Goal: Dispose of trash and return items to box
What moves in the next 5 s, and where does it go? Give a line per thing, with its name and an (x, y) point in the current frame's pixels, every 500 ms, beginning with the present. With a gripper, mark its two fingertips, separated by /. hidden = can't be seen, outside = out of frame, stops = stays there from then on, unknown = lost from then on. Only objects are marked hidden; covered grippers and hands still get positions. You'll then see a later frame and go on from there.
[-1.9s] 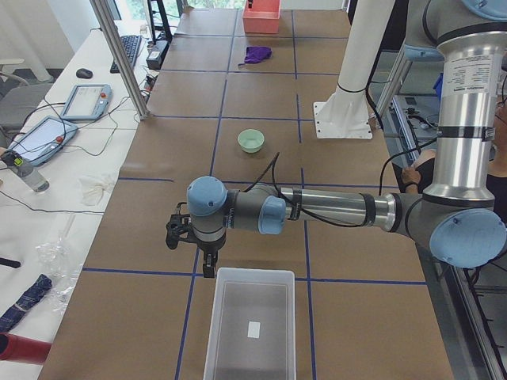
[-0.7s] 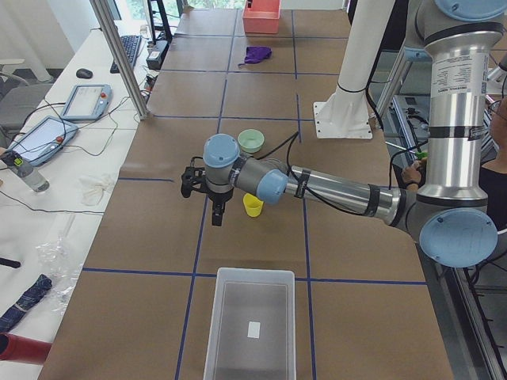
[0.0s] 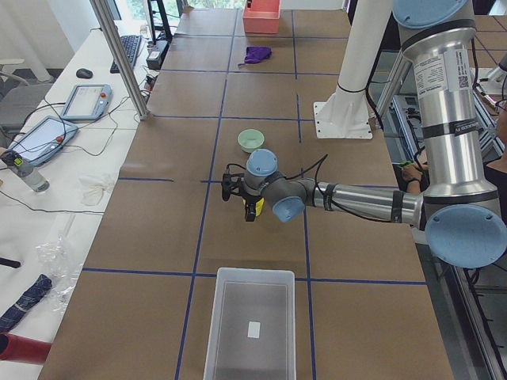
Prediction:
yellow cup: (253, 205) (253, 205) (253, 205) (252, 203) (252, 200) (250, 195) (240, 197) (221, 202) (201, 208) (197, 222) (208, 242)
robot's left gripper: (247, 217)/(248, 195) (251, 221)/(251, 199) (254, 221)/(255, 202) (252, 217)/(253, 210) (252, 206)/(252, 205) (253, 198)/(253, 197) (241, 202)/(241, 202) (217, 203)/(218, 202) (191, 208)/(192, 208) (185, 232)/(185, 231) (193, 257)/(194, 256)
robot's right gripper: (250, 9)/(251, 4) (250, 9)/(251, 4) (250, 9)/(251, 4) (250, 8)/(251, 4) (250, 8)/(251, 3) (250, 9)/(250, 4) (251, 23)/(252, 19) (255, 42)/(257, 37) (260, 52)/(261, 46) (262, 56)/(262, 51) (262, 54)/(262, 53)

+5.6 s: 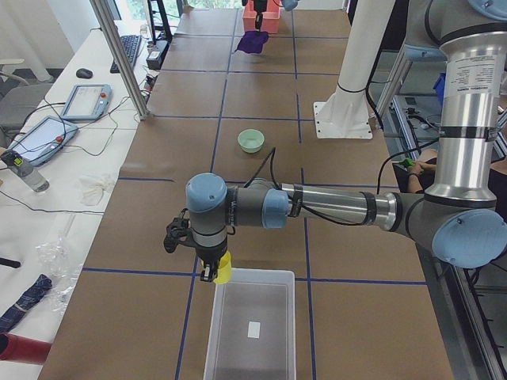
yellow cup: (220, 268) (237, 284) (248, 291) (252, 292) stops
purple cloth: (252, 42) (250, 19) (249, 6) (250, 2) (251, 1) (254, 2) (258, 4) (262, 5) (263, 10) (265, 16) (265, 16)
robot's left gripper: (214, 276)/(215, 275) (234, 293)/(234, 292) (245, 300)/(245, 299) (250, 299)/(250, 297) (239, 294)/(247, 271) (216, 263)/(227, 238) (201, 223)/(211, 199) (208, 192)/(214, 169) (225, 167)/(227, 145) (241, 151)/(240, 131) (247, 145)/(245, 128)
robot's right gripper: (259, 37)/(259, 36) (256, 14)/(257, 14) outside outside outside outside outside outside (266, 1)/outside (261, 1)/outside (257, 2)/outside

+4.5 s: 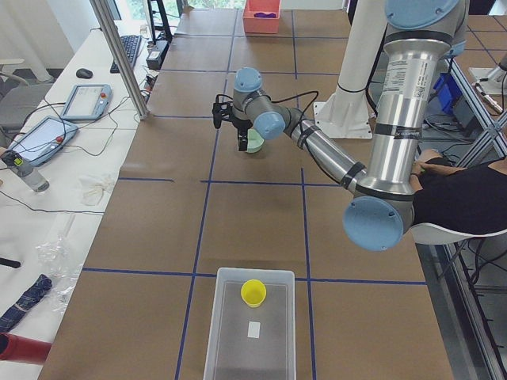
light green bowl: (250, 141) (250, 141) (250, 141) (250, 141) (247, 139) (239, 135) (231, 132) (222, 163) (213, 207) (203, 252) (230, 301)
robot's left gripper: (241, 151)/(240, 131) (247, 146)/(245, 128) (256, 154)/(253, 139) (257, 157)/(254, 143) (255, 150)/(255, 148) (251, 138)/(251, 138) (238, 139)/(238, 138) (222, 159)/(222, 159) (206, 202)/(207, 201) (198, 269)/(198, 268) (221, 324)/(222, 323)
robot's right gripper: (261, 1)/outside (257, 2)/outside (255, 3)/outside (254, 3)/outside (254, 3)/outside (253, 3)/outside (253, 4)/outside stops

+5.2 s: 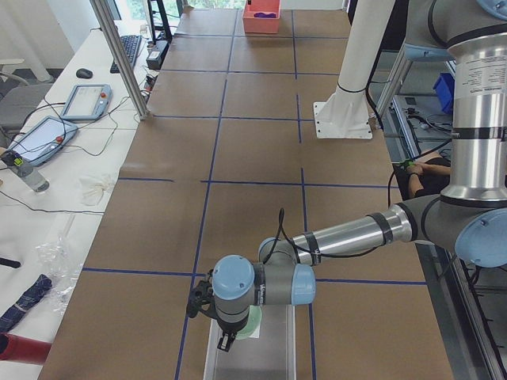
light green bowl: (241, 320) (242, 341) (244, 361) stops
robot's left gripper: (233, 337)/(233, 336) (240, 363)/(240, 362) (227, 362)/(238, 334) (211, 314)/(220, 282) (215, 272)/(220, 243) (217, 265)/(221, 237) (220, 269)/(223, 241) (224, 274)/(227, 245) stops

